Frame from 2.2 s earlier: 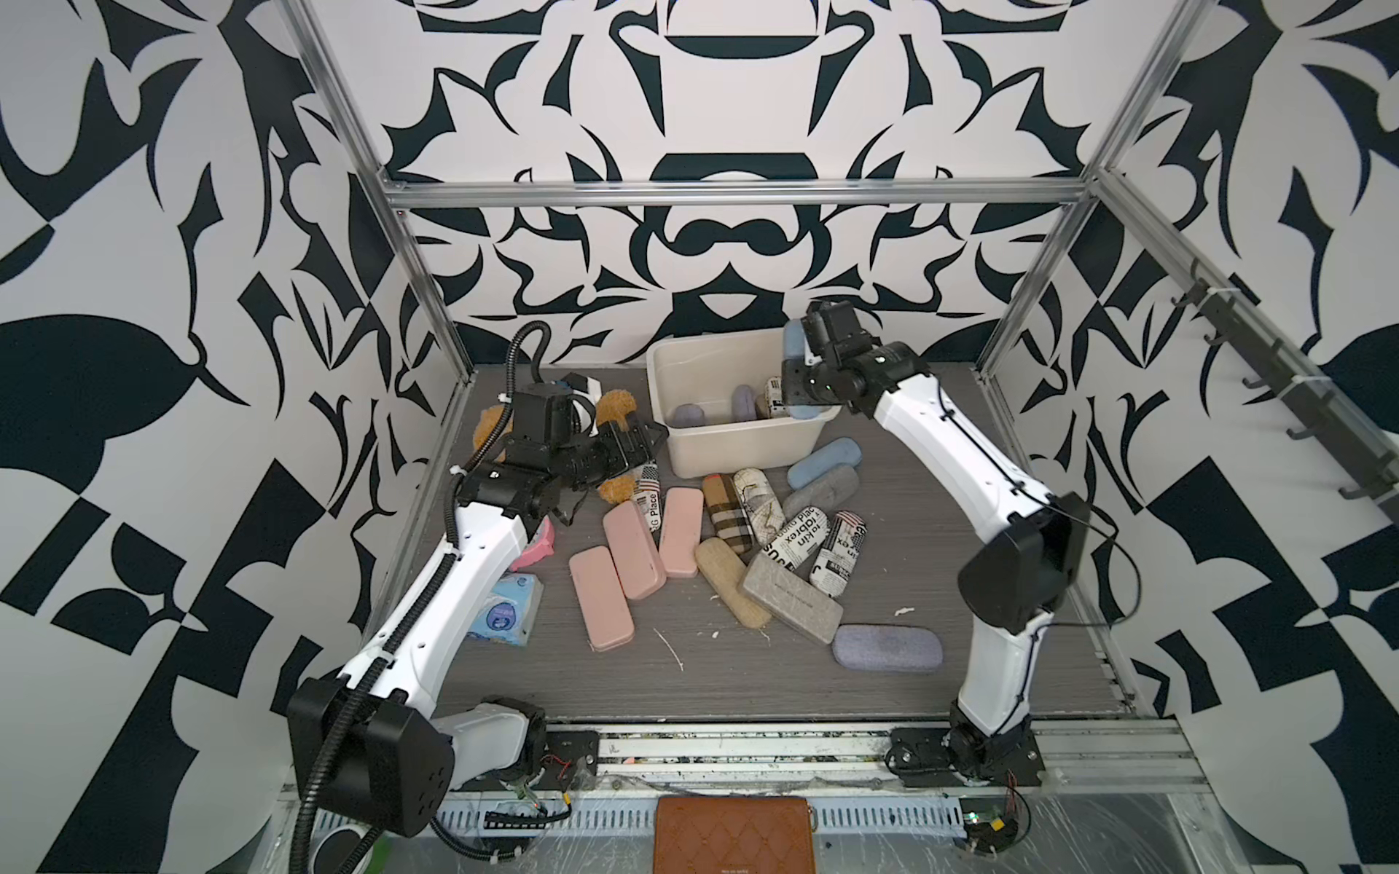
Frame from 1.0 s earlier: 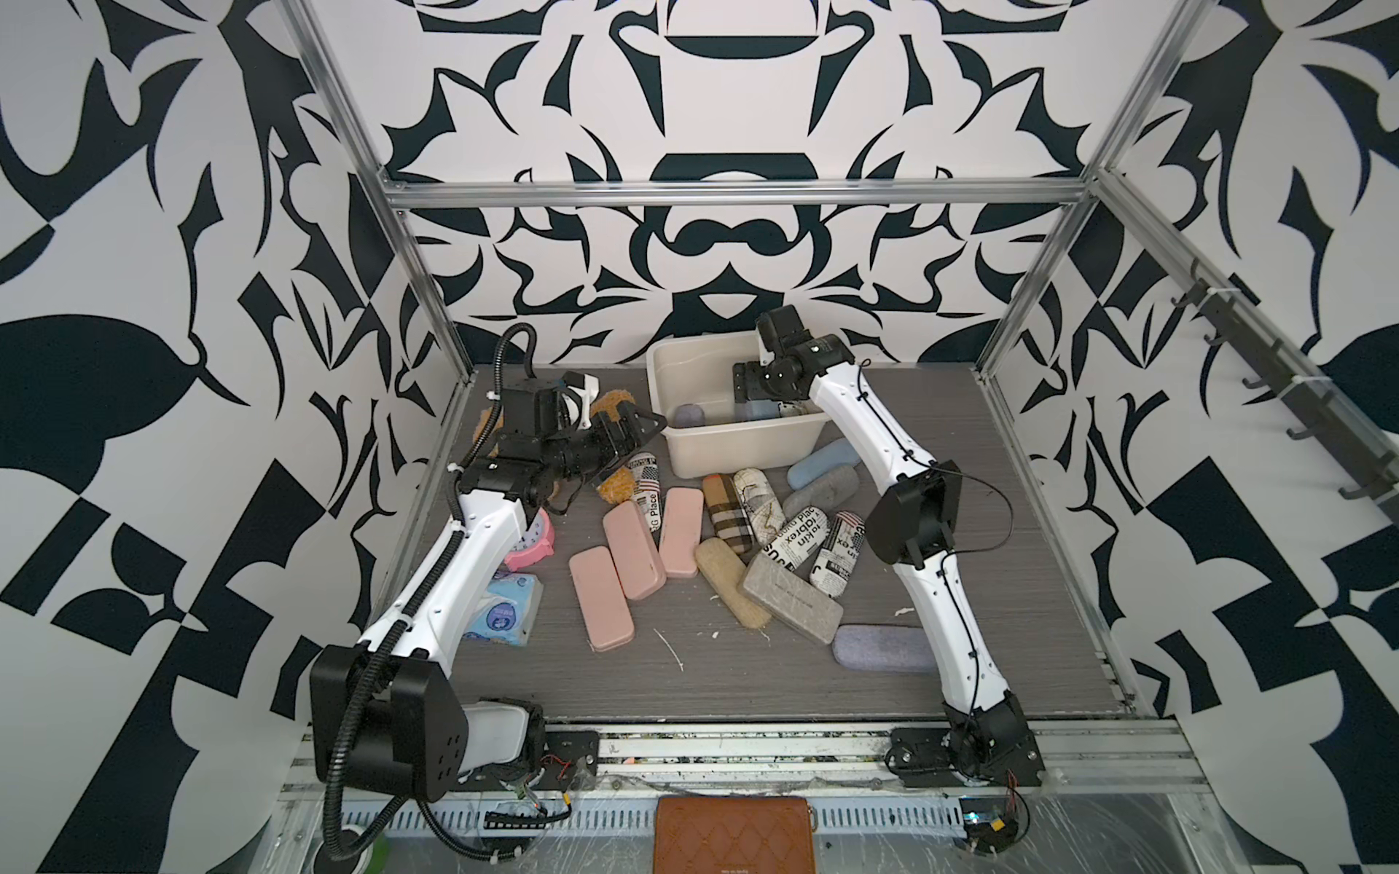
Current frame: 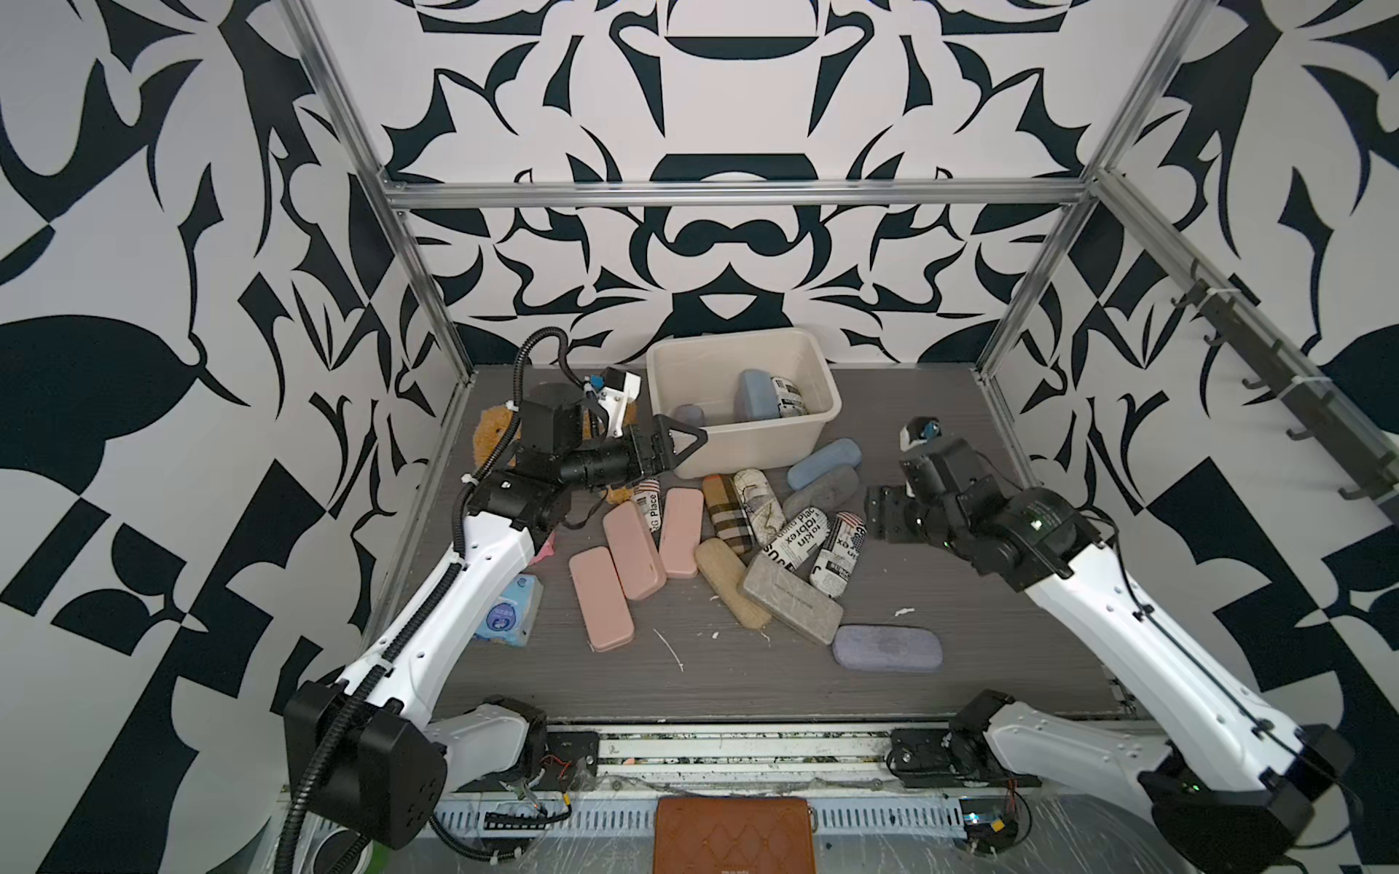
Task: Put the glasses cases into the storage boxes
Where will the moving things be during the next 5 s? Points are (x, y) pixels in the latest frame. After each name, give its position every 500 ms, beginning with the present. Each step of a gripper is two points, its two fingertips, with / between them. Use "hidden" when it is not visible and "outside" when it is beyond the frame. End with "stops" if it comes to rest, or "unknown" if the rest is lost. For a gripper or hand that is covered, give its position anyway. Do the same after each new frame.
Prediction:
lavender glasses case: (888, 647) (888, 647) (881, 636) (910, 587) (914, 570) (912, 556) (912, 549) (916, 553) (916, 553) (798, 361) (734, 380)
left gripper: (706, 433)/(706, 439) (710, 435)/(710, 441) (710, 435)/(710, 441) (710, 435)/(710, 441) (710, 437)/(710, 443) (710, 438)/(710, 445) (710, 439)/(710, 446) (710, 439)/(710, 446) (710, 439)/(710, 446) (658, 430)/(660, 437) (660, 430)/(662, 437)
right gripper: (868, 527)/(896, 529) (879, 660)/(901, 631) (857, 642)/(879, 614) (884, 588)/(902, 558) (900, 568)/(918, 541) (904, 530)/(924, 506) (902, 509)/(926, 495) (896, 542)/(936, 553) (894, 553)/(933, 562) (780, 380)/(813, 382) (719, 395)/(750, 398)

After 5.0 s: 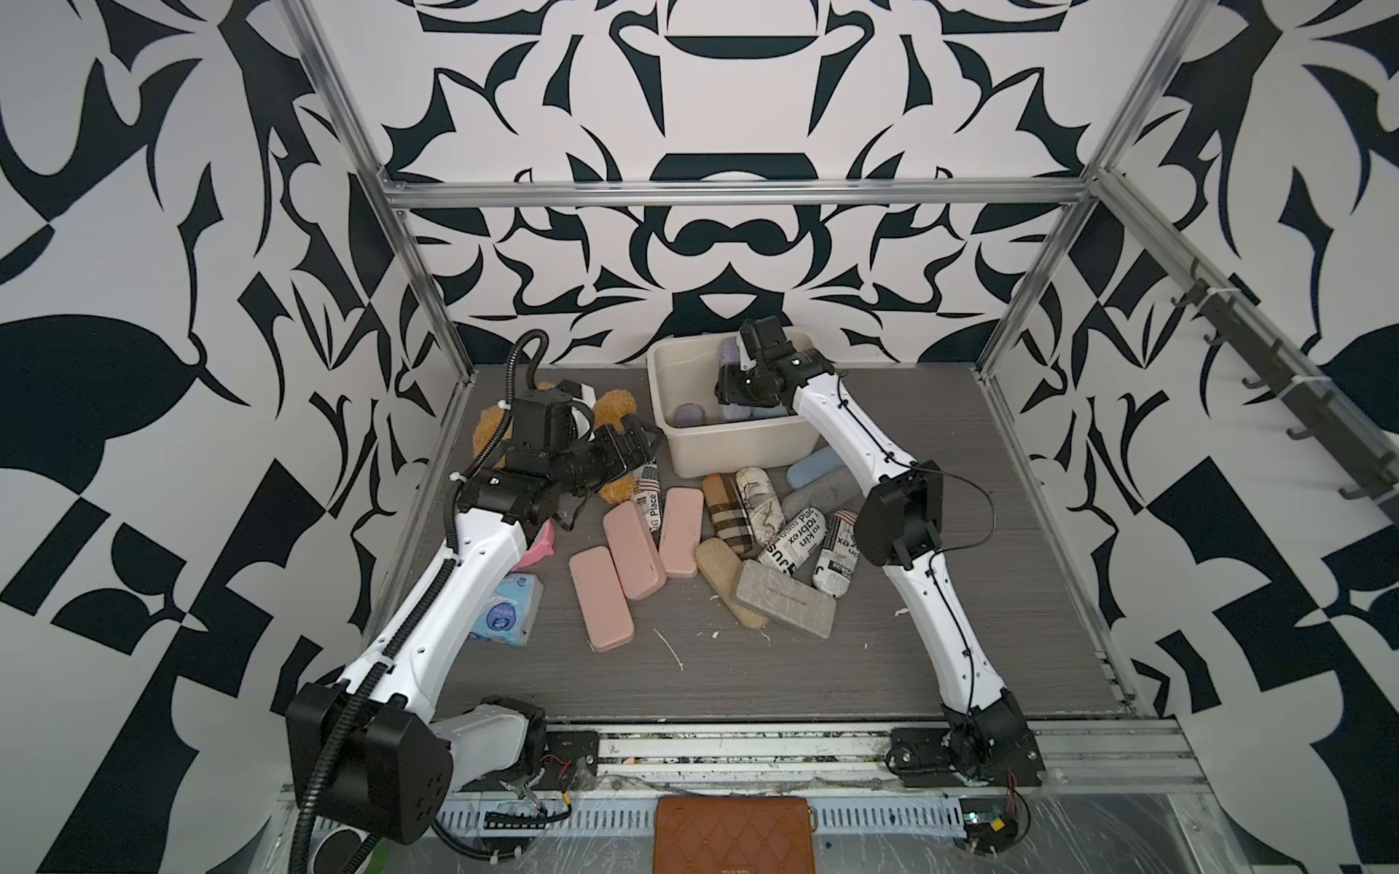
lavender glasses case: (734, 380) (739, 405) stops
newsprint glasses case with flag: (839, 553) (839, 553) (839, 553) (839, 553) (848, 556) (864, 555) (877, 494) (813, 411) (778, 361) (789, 380) (786, 387)
left gripper: (660, 430)/(662, 437) (676, 436)/(677, 442) (703, 443)/(704, 450) (743, 469)/(743, 476) (757, 481)/(757, 487) (753, 481)/(753, 487) (735, 467)/(735, 473) (652, 450)/(656, 457) stops
right gripper: (719, 395)/(750, 398) (745, 414)/(779, 416) (804, 454)/(834, 456) (820, 521)/(854, 527) (828, 562)/(865, 568) (843, 568)/(880, 575) (856, 516)/(890, 520) (798, 428)/(829, 431) (765, 380)/(796, 380) stops

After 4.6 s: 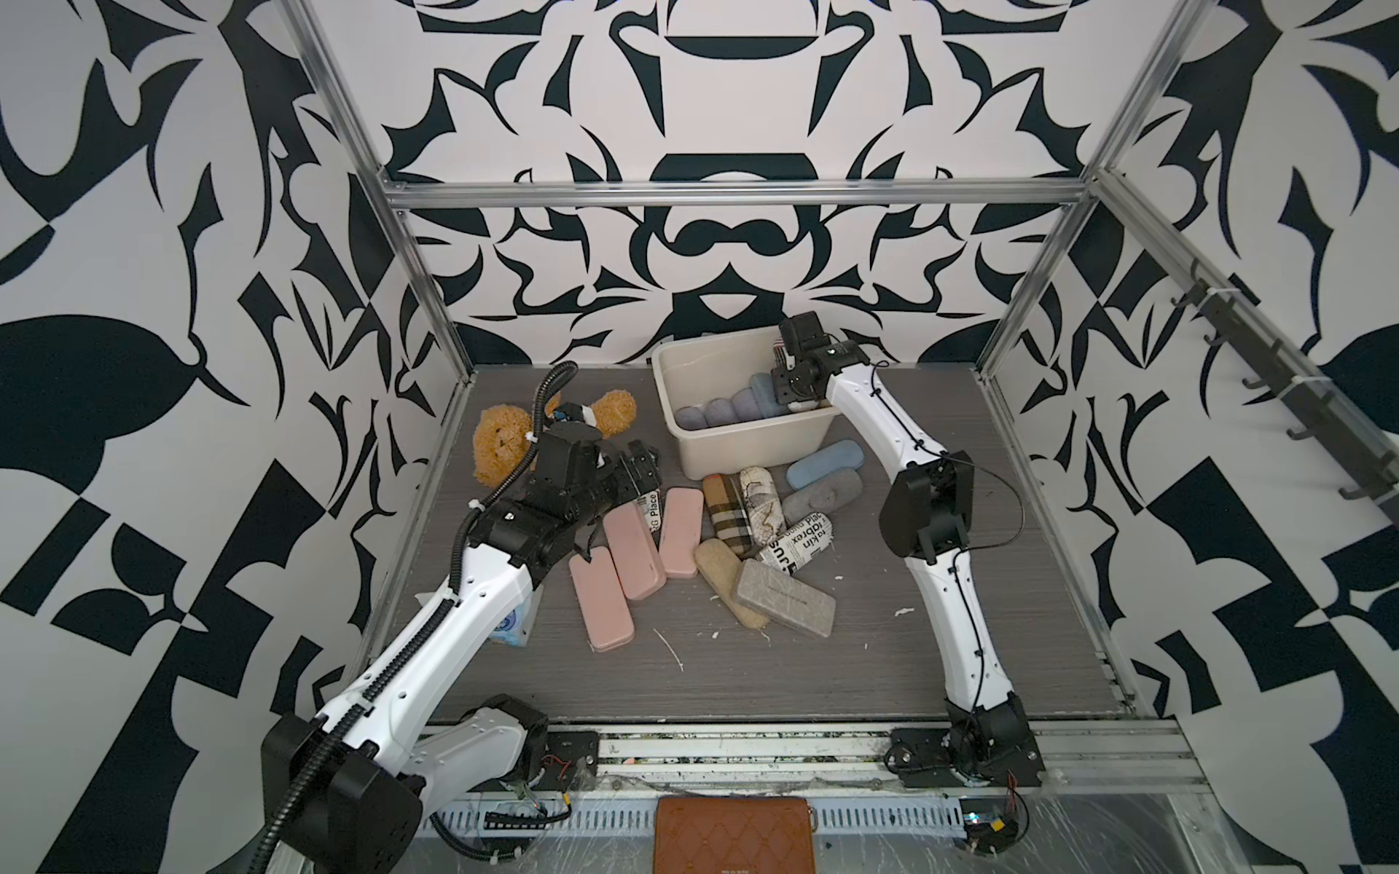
grey rectangular glasses case: (785, 597) (785, 597) (785, 597) (785, 597) (785, 597) (785, 597) (785, 603) (781, 594) (738, 477) (718, 366) (705, 388)
right gripper: (776, 391)/(807, 391) (770, 381)/(802, 380) (765, 387)/(797, 385) (767, 462)/(797, 467) (788, 588)/(814, 612) (762, 606)/(789, 632) (759, 614)/(792, 635) (758, 600)/(790, 620) (723, 491)/(751, 507) (700, 376)/(731, 380) (688, 393)/(721, 396)

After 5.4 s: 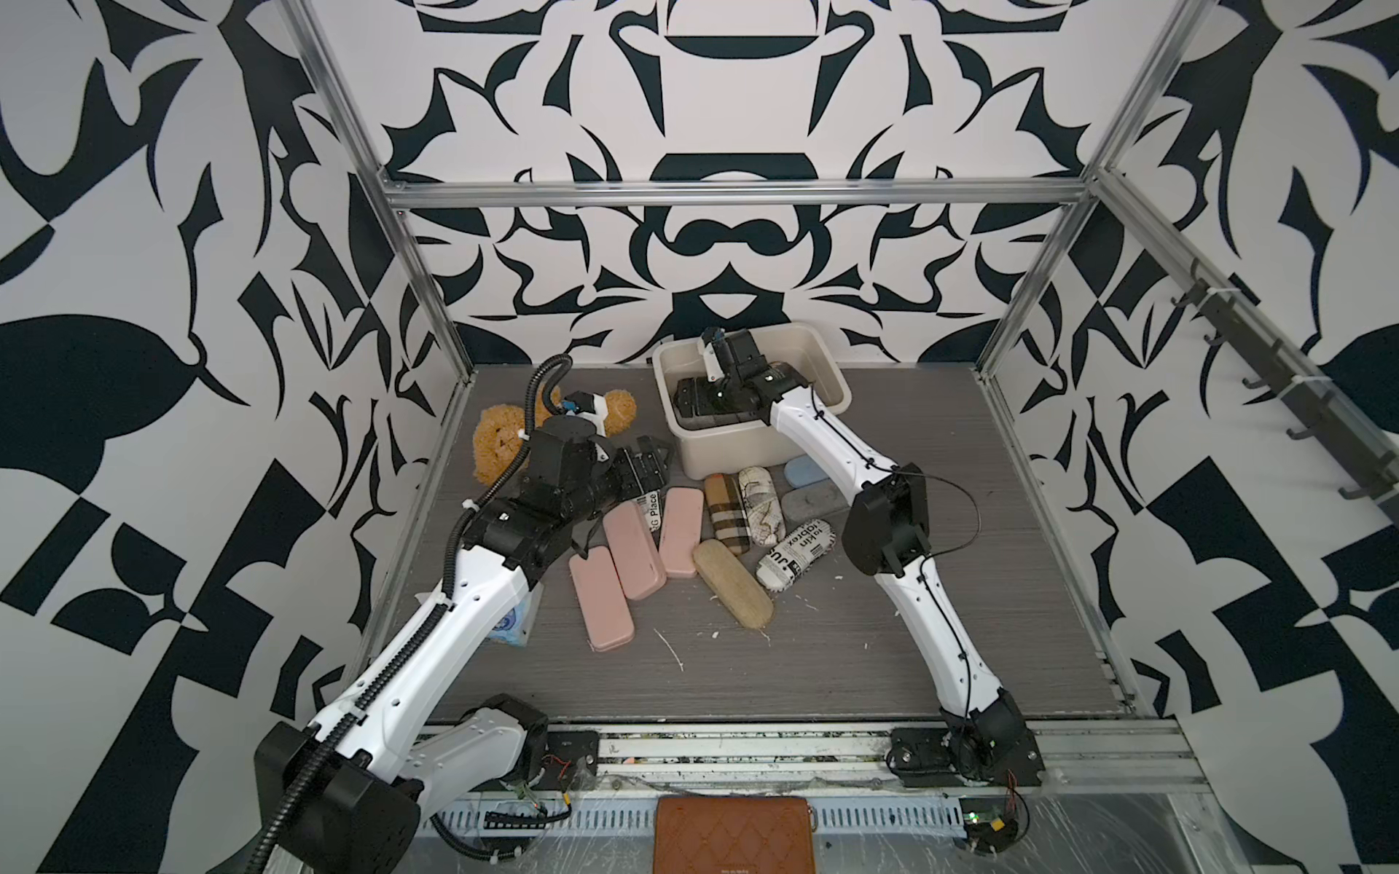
black and white newsprint glasses case: (796, 555) (796, 555) (796, 555) (796, 555) (798, 557) (839, 582) (836, 581) (849, 585) (811, 518) (769, 446) (726, 374)
left gripper: (667, 446)/(671, 452) (673, 450)/(675, 456) (713, 461)/(713, 468) (732, 465)/(732, 472) (732, 465)/(732, 472) (732, 465)/(732, 472) (730, 463)/(730, 470) (730, 463)/(730, 470) (709, 456)/(710, 463) (686, 449)/(688, 456) (664, 442)/(666, 448)
right gripper: (678, 406)/(713, 409) (721, 370)/(752, 376) (809, 513)/(839, 520) (780, 542)/(813, 559) (783, 548)/(813, 564) (826, 567)/(858, 582) (810, 582)/(851, 592) (827, 598)/(865, 606) (791, 531)/(826, 538) (751, 459)/(784, 462) (711, 387)/(742, 387)

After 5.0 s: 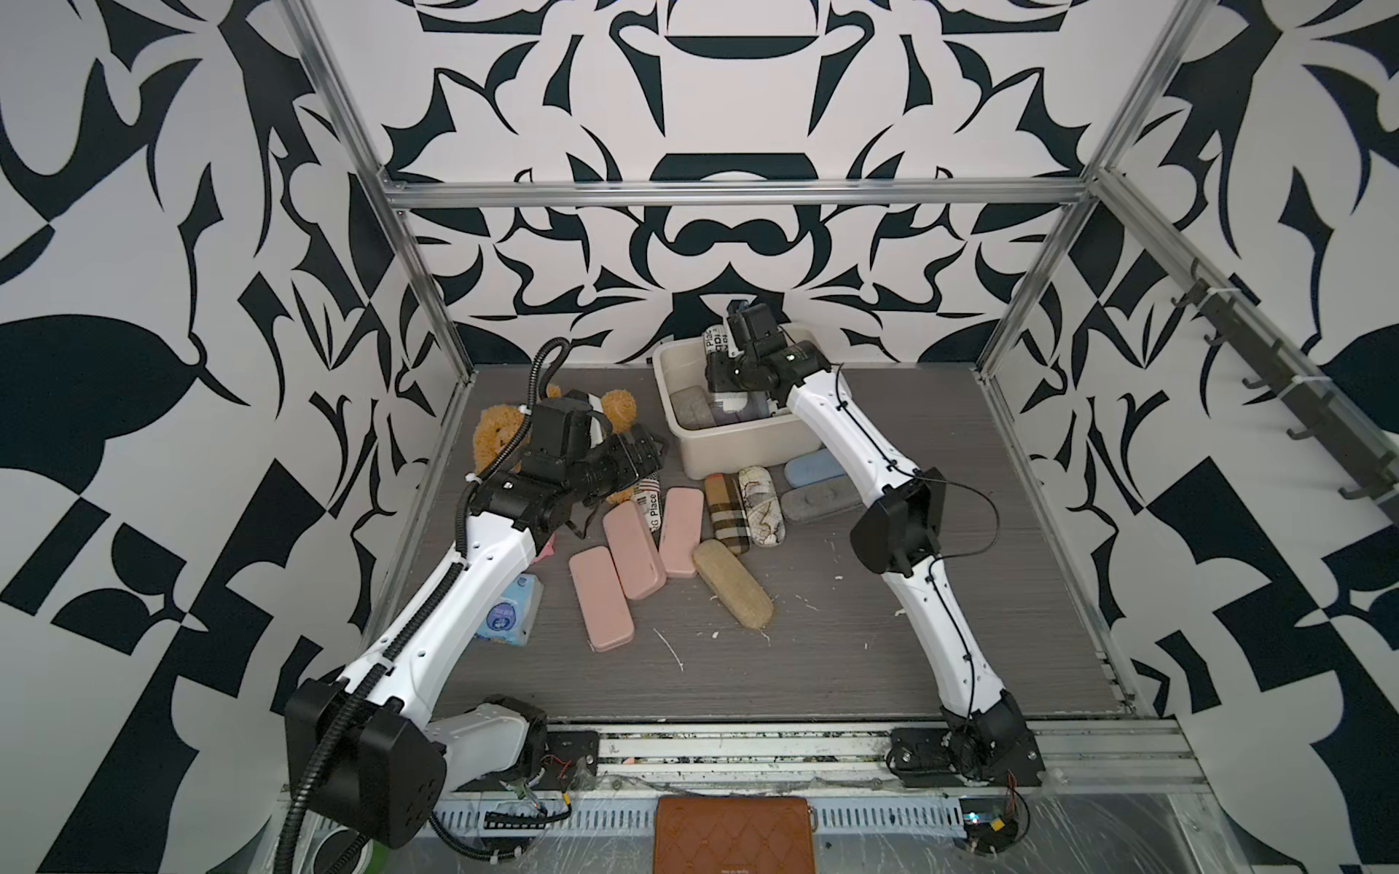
black and white newsprint glasses case: (724, 369) (728, 402) stops
tan glasses case: (732, 583) (732, 583) (732, 583) (733, 583) (734, 583) (736, 582) (737, 567) (736, 498) (735, 428) (736, 391) (740, 395)
left gripper: (662, 441)/(665, 448) (664, 442)/(666, 448) (671, 444)/(673, 450) (725, 469)/(725, 475) (721, 464)/(721, 470) (718, 459)/(718, 465) (710, 453)/(710, 460) (684, 447)/(686, 454) (658, 441)/(662, 447) stops
right gripper: (708, 382)/(739, 382) (717, 404)/(748, 404) (730, 369)/(761, 371) (787, 517)/(815, 527) (764, 545)/(793, 559) (742, 572)/(770, 592) (724, 581)/(752, 603) (724, 513)/(753, 527) (724, 445)/(754, 450) (721, 401)/(756, 401) (728, 377)/(762, 375)

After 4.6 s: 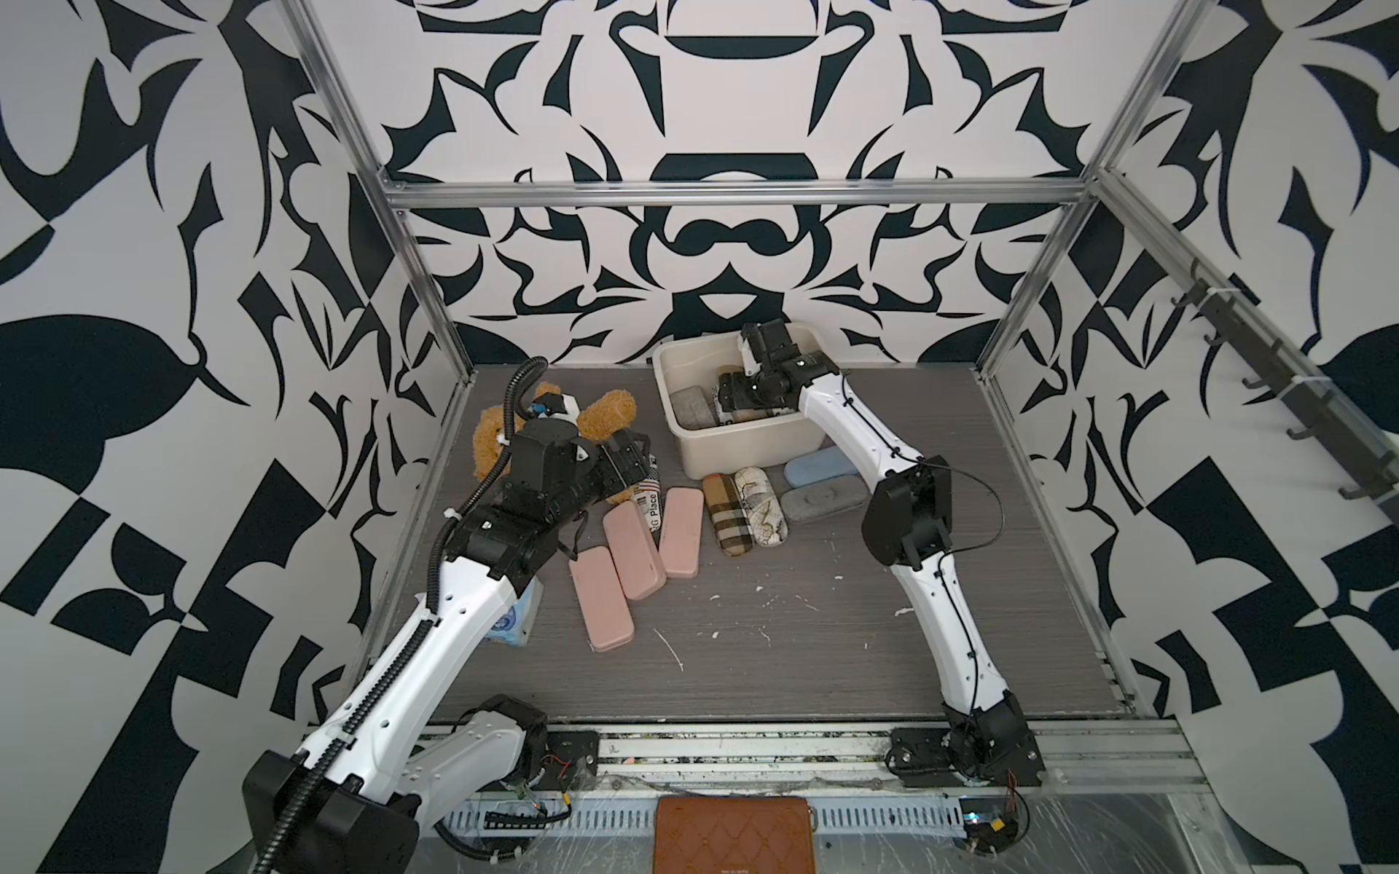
grey oval glasses case: (824, 498) (824, 498) hidden (824, 498) (825, 499) (829, 501) (834, 502) (840, 504) (841, 504) (842, 506) (850, 512)
left gripper: (647, 437)/(651, 444) (651, 439)/(656, 446) (634, 433)/(638, 439) (673, 442)/(677, 449) (693, 444)/(695, 450) stops
right gripper: (719, 400)/(756, 400) (730, 371)/(763, 369) (706, 485)/(730, 505) (804, 505)/(835, 512) (813, 504)/(844, 515) (821, 514)/(851, 526) (823, 517)/(854, 529) (825, 519)/(857, 533) (822, 513)/(856, 526) (820, 509)/(857, 517) (828, 517)/(865, 526)

